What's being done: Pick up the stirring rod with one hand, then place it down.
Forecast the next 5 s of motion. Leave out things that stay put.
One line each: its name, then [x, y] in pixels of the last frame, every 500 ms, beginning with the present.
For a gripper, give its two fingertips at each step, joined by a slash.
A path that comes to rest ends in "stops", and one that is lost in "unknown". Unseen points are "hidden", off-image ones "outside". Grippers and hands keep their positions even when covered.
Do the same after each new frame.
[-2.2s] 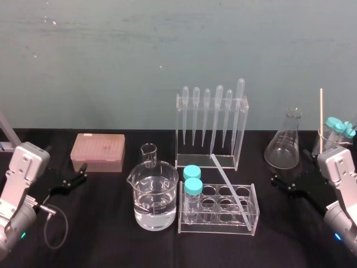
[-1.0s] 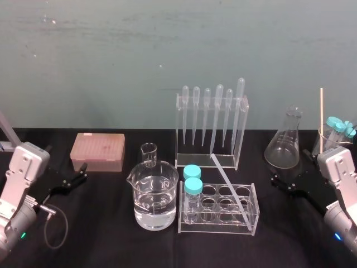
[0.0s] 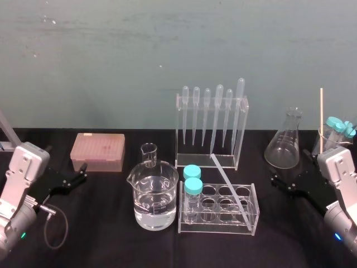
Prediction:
translucent white stirring rod: [231, 192] [231, 192] [231, 192] [231, 192] [231, 192] [231, 192] [232, 192] [232, 192] [237, 181] [244, 163] [251, 145]
robot's right gripper: [271, 167]/[301, 152] [269, 145]/[302, 127] [213, 168]/[238, 136] [206, 174]/[226, 150] [203, 180]/[221, 159] [204, 178]/[221, 159] [208, 173]/[217, 163] [214, 170]/[216, 168] [214, 169]/[216, 168] [230, 122]/[232, 120] [246, 102]/[248, 100]

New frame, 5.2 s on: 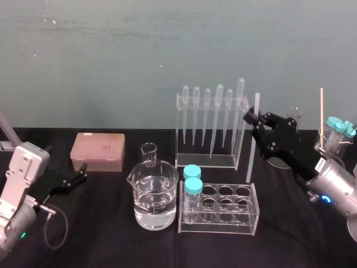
translucent white stirring rod: [254, 138] [255, 141] [255, 143] [255, 142] [255, 142] [255, 142] [255, 142] [255, 142] [254, 144] [249, 155] [243, 166]
robot's right gripper: [247, 113]/[249, 111] [248, 118]/[250, 116] [248, 117]/[249, 115] [248, 117]/[249, 115] [248, 117]/[249, 115] [248, 117]/[249, 115] [248, 117]/[249, 115] [248, 117]/[249, 115] [248, 117]/[249, 115] [239, 130]/[241, 128] [232, 142]/[233, 140]

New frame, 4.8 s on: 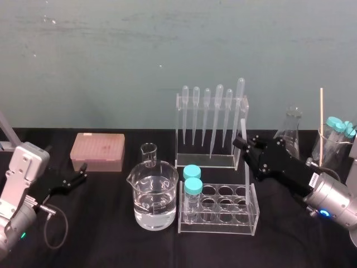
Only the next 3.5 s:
translucent white stirring rod: [246, 161] [239, 174] [234, 182] [235, 183] [234, 186] [233, 190] stops
robot's right gripper: [235, 138]/[236, 135] [225, 152]/[226, 150] [220, 160]/[221, 158] [220, 160]/[222, 157] [216, 162]/[222, 153] [212, 167]/[225, 148] [223, 140]/[243, 118] [267, 137]/[294, 125]

